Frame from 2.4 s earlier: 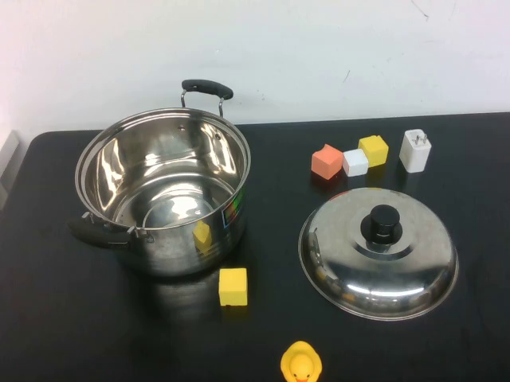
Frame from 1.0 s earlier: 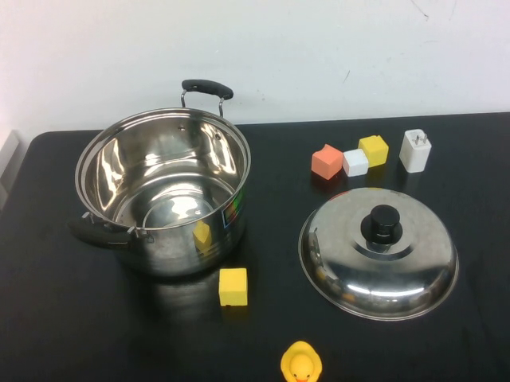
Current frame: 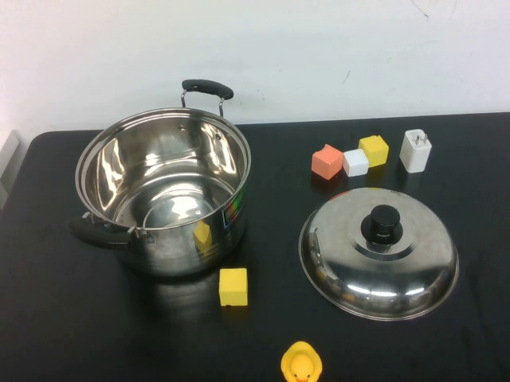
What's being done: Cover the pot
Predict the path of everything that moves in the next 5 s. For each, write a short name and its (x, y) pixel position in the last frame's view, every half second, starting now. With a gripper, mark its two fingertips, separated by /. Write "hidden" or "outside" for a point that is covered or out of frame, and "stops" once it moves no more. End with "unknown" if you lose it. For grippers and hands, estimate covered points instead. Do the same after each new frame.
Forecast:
steel pot lid with black knob: (379, 253) (379, 253) (379, 253) (379, 253) (382, 252) (357, 167) (279, 140) (189, 133) (168, 144) (163, 156) (161, 161)
robot's right gripper: outside outside (401, 175)/(443, 158) (364, 209)/(398, 193) (367, 218)/(387, 209) (355, 114)/(377, 94) (197, 71)/(216, 47) (139, 88)/(158, 69) (139, 106)/(157, 89) (128, 122)/(147, 106) (129, 123)/(148, 109)

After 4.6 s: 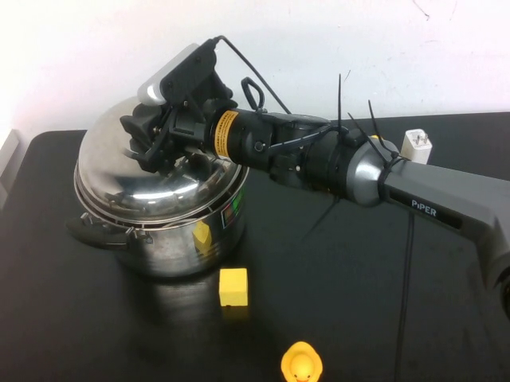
robot's right gripper: (129, 122)/(147, 106) (129, 124)/(148, 110) (131, 125)/(151, 112) (133, 126)/(152, 112) (136, 130)/(155, 117) (136, 130)/(156, 117) (140, 131)/(159, 118) (137, 129)/(161, 115) (143, 24)/(170, 11) (348, 79)/(350, 76) outside

